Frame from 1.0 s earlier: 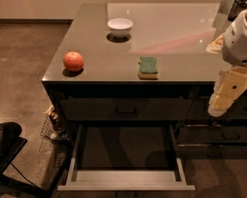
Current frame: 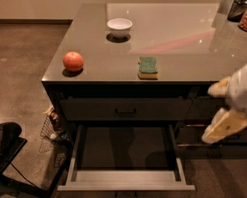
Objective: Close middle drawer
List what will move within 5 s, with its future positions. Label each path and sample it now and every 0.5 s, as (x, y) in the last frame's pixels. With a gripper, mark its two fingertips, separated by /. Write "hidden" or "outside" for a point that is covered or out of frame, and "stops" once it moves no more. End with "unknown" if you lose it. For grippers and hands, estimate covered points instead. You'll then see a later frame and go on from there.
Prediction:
dark gray drawer: (126, 161) (126, 161) (126, 161) (126, 161) (126, 161) (126, 161) (126, 160) (126, 157) (126, 148) (126, 143) (126, 139)
robot gripper: (209, 92)/(203, 140) (204, 138)/(201, 158) (196, 171)/(195, 175) (192, 175)/(191, 178) (185, 187)/(184, 190) (179, 195)/(178, 196) (169, 195)/(168, 196) (161, 190)/(160, 193) (156, 175)/(155, 178) (153, 163)/(153, 166) (151, 154)/(151, 157)

